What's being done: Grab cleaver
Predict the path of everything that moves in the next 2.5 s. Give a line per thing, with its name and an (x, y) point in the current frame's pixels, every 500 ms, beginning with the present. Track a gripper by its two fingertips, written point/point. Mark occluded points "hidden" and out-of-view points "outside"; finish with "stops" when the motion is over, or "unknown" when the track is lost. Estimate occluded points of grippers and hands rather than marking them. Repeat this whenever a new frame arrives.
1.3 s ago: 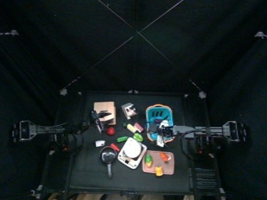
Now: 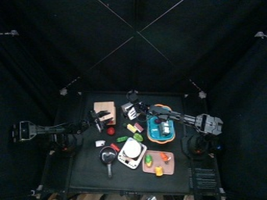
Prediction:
right gripper: (136, 119)/(133, 109) (131, 117)/(128, 111) (131, 117)/(127, 112) (130, 116)/(127, 112) (130, 115)/(128, 112) (129, 114)/(129, 112)

